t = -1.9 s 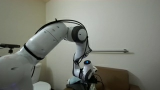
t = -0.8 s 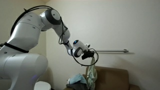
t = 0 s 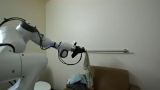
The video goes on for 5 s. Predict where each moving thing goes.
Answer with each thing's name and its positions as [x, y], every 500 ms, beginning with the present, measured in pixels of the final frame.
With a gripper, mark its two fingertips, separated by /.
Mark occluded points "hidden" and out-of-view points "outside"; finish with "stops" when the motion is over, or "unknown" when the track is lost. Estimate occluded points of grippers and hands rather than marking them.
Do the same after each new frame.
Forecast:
pale green patterned towel: [88, 75] [87, 76] [85, 77] [85, 73] [91, 67] [100, 60] [102, 53] [96, 52] [100, 50] [114, 49] [134, 51]
gripper: [87, 52]/[86, 52] [85, 54]/[85, 54] [84, 57]/[84, 57] [81, 50]/[81, 50] [90, 32]/[89, 32] [98, 24]/[98, 24] [97, 12]/[97, 12] [96, 11]/[96, 11] [96, 13]/[96, 13] [106, 4]/[106, 5] outside

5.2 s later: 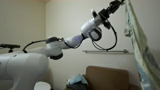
pale green patterned towel: [142, 52] [129, 52] [128, 51] [134, 51] [148, 63] [144, 69] [139, 75] [130, 78] [123, 79] hidden hidden
gripper: outside outside outside outside [140, 20]/[140, 20] [143, 32]/[142, 32] [135, 46]/[135, 46] [120, 58]/[120, 58] [109, 59]/[109, 59] [113, 60]/[109, 61] [117, 51]/[110, 54]

